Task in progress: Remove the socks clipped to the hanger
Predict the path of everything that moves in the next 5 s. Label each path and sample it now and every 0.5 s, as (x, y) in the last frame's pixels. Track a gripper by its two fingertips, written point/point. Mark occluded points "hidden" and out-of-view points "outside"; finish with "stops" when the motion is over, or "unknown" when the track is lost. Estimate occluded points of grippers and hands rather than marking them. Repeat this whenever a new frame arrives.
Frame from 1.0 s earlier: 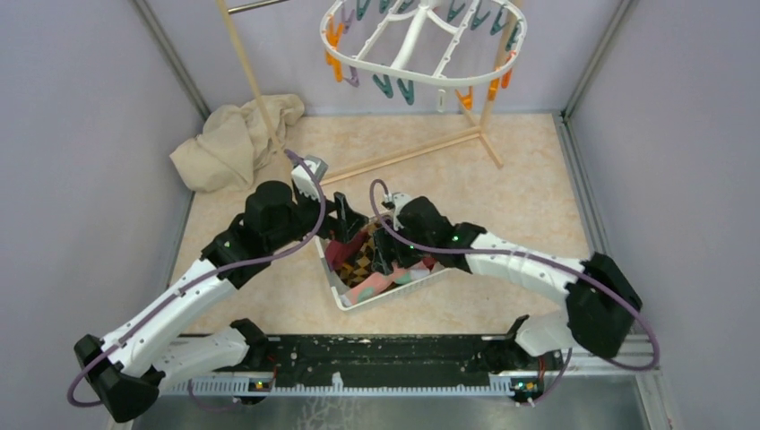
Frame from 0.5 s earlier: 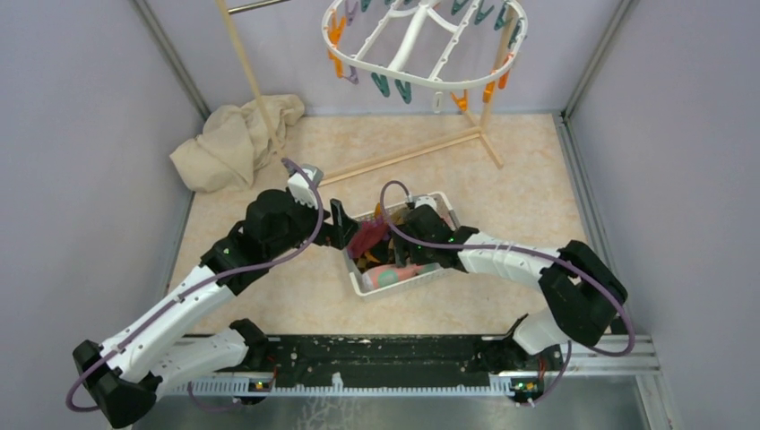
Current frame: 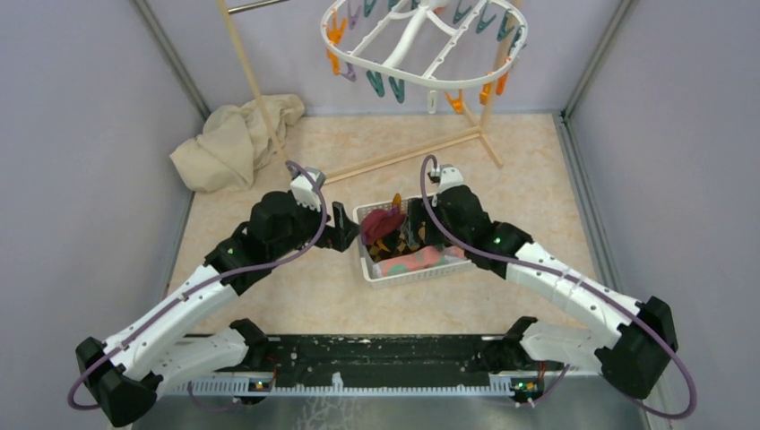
white plastic basket: (416, 236) (418, 235) (425, 241) (428, 243) stops
brown and yellow argyle sock: (410, 239) (412, 239) (421, 243) (424, 245) stops
maroon sock: (381, 225) (381, 226) (391, 232) (393, 233) stops
pink sock with green patches: (417, 261) (418, 261) (424, 270) (426, 271) stops
robot's left gripper: (332, 217)/(361, 227) (331, 219)/(360, 228) (328, 221)/(358, 230) (328, 220)/(357, 229) (304, 204)/(336, 210) (264, 167)/(301, 170) (258, 191)/(292, 193) (253, 214)/(284, 215) (260, 205)/(290, 210) stops
robot's right gripper: (403, 228)/(431, 222) (383, 224)/(406, 218) (400, 238)/(422, 233) (400, 219)/(425, 213) (404, 223)/(434, 214) (483, 173)/(522, 176) (505, 200)/(542, 210) (506, 210)/(541, 222) (508, 210)/(542, 222) (501, 207)/(536, 215) (504, 208)/(539, 217)

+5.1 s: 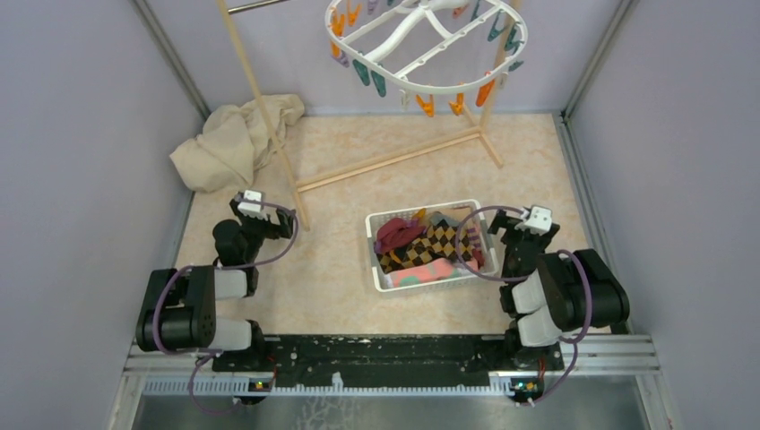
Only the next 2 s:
robot's right gripper: (504, 208)/(538, 217) (511, 207)/(545, 219) (494, 203)/(529, 206) (495, 207)/(530, 211) (489, 205)/(523, 206)

